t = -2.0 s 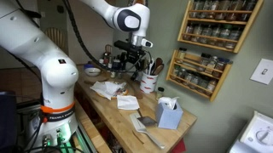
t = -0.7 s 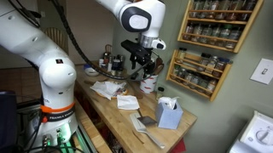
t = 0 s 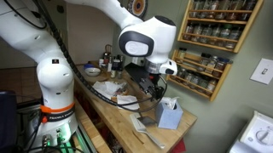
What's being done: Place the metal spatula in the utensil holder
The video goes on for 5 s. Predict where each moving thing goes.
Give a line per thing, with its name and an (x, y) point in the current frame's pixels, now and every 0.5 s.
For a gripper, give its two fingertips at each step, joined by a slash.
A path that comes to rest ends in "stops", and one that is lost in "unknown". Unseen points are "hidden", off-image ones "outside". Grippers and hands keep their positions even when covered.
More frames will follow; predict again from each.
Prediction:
gripper: (152, 100)/(141, 88) (151, 106)/(141, 94) (145, 108)/(137, 95) (147, 113)/(138, 99) (150, 117)/(142, 103) (156, 123)/(147, 108) (159, 129)/(149, 114) (157, 132)/(148, 117) (155, 131)/(147, 116) (151, 127)/(146, 117) (149, 120)/(148, 119)

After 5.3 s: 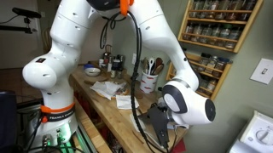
metal spatula with dark handle: (142, 115) (144, 110) (147, 106) (148, 99) (149, 92) (149, 85) (150, 77) (151, 69) (148, 63) (150, 59) (152, 53)
flat white paper napkin: (127, 102) (130, 100) (133, 99) (135, 99) (135, 101) stops
gripper: (148, 118)/(148, 117) (148, 113)/(148, 112) (152, 108)/(152, 107) (153, 102)/(152, 101) (155, 92)/(155, 91) (156, 82)/(155, 82) (156, 69)/(155, 69) (154, 61)/(153, 61) (150, 59)/(149, 59) (150, 56)/(150, 56) (152, 46)/(151, 47)

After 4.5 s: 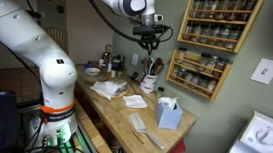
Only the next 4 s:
metal spatula with dark handle: (150, 59) (152, 52) (153, 51) (153, 51) (154, 54) (153, 60) (151, 67) (150, 70) (150, 71)
gripper: (151, 55)/(150, 55) (153, 46)/(152, 46) (152, 41)/(151, 42) (153, 42)/(152, 42) (154, 46)/(153, 46) (154, 52)/(153, 53) (153, 58)/(152, 58) (152, 62)/(151, 62) (154, 53)/(147, 56)

